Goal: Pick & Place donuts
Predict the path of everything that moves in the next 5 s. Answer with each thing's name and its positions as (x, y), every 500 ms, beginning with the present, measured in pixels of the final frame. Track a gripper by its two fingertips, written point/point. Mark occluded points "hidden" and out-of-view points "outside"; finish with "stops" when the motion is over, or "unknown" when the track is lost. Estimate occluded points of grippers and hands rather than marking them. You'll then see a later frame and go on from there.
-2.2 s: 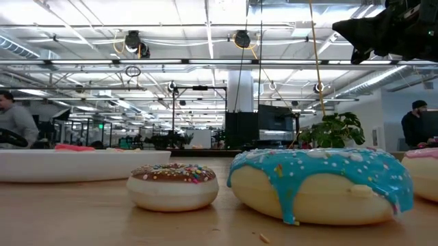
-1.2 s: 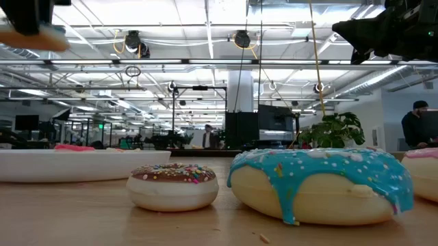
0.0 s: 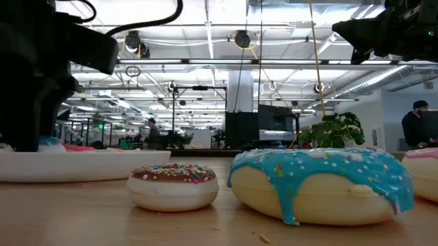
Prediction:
small blue-frosted donut: (36, 148) (37, 149) (42, 147) (42, 159) stops
robot's left gripper: (41, 157)/(25, 161) (43, 160)/(24, 164) (54, 159)/(26, 164) (72, 149)/(45, 149) (123, 32)/(113, 10) (113, 32)/(113, 30) (150, 27)/(150, 27) (179, 42)/(179, 42) (186, 105)/(180, 103) (196, 105)/(159, 83) (208, 131)/(159, 116)

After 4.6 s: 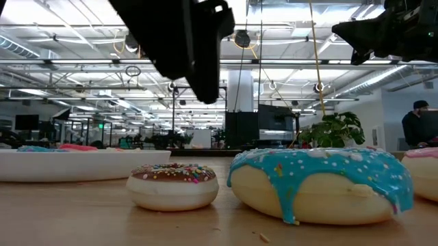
small chocolate sprinkle donut: (172, 187) (172, 187) (163, 170) (154, 152) (139, 128) (117, 95) (94, 63) (108, 80) (121, 116) (117, 143) (98, 161)
robot's left gripper: (209, 101)/(169, 75) (209, 141)/(158, 133) (202, 185)/(144, 207) (195, 200)/(157, 220) (158, 92)/(131, 78) (131, 3)/outside (91, 69)/(77, 61) (127, 83)/(119, 77) (131, 137)/(118, 142) (126, 154)/(113, 162) (114, 161)/(88, 178)

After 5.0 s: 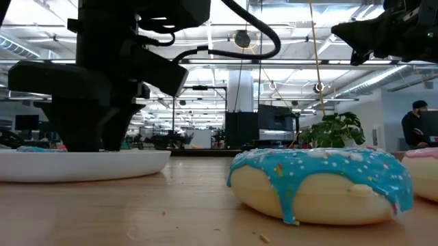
robot's left gripper: (114, 161)/(88, 178) (123, 90)/(99, 82) outside (135, 28)/(134, 27) (124, 57)/(124, 56) (126, 58)/(126, 58) (125, 50)/(125, 50) (126, 59)/(127, 58) stops
robot's right gripper: (335, 31)/(335, 31) (335, 31)/(335, 31) (335, 32)/(335, 32) (334, 36)/(334, 36) (332, 35)/(332, 35) (314, 16)/(314, 16) outside outside outside outside outside

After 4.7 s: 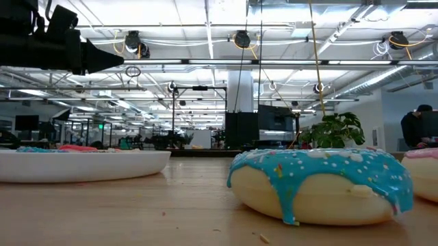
large dark-frosted striped donut: hidden hidden hidden (437, 1) (435, 2) (393, 39) (330, 112) (333, 148) (333, 158) stops
robot's right gripper: outside outside outside outside outside (373, 32)/(372, 33) (320, 108)/(320, 108) (335, 143)/(335, 143) (328, 135)/(326, 136) (323, 83)/(318, 87) (345, 79)/(339, 80)

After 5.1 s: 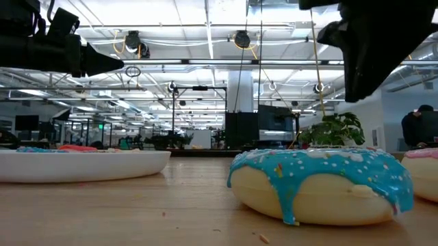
large pink-frosted donut: (437, 175) (437, 175) (437, 175) (437, 175) (437, 175) (437, 174) (435, 171) (425, 158) (412, 140) (399, 121) (394, 131)
robot's right gripper: (348, 85)/(345, 86) (363, 88)/(360, 89) (366, 84)/(362, 87) (408, 91)/(372, 103) (431, 110)/(379, 123) outside/(395, 152) (428, 155)/(413, 157) (400, 70)/(396, 73) (390, 52)/(387, 53) (365, 89)/(363, 90) (368, 116)/(366, 117)

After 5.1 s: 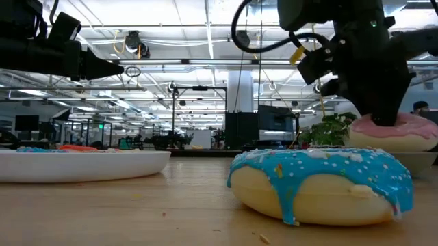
large pink-frosted donut: (393, 135) (396, 138) (399, 140) stops
large blue sprinkle donut: (320, 186) (320, 186) (320, 186) (320, 186) (320, 186) (320, 186) (320, 186) (320, 186) (321, 185) (317, 182) (298, 174)
robot's right gripper: (373, 119)/(371, 120) (375, 130)/(372, 130) (379, 125)/(367, 126) (358, 87)/(348, 93) (292, 17)/(286, 30) outside (230, 42)/(229, 43) (264, 61)/(245, 81) (288, 137)/(257, 141) (298, 162)/(268, 159) (300, 146)/(297, 147)

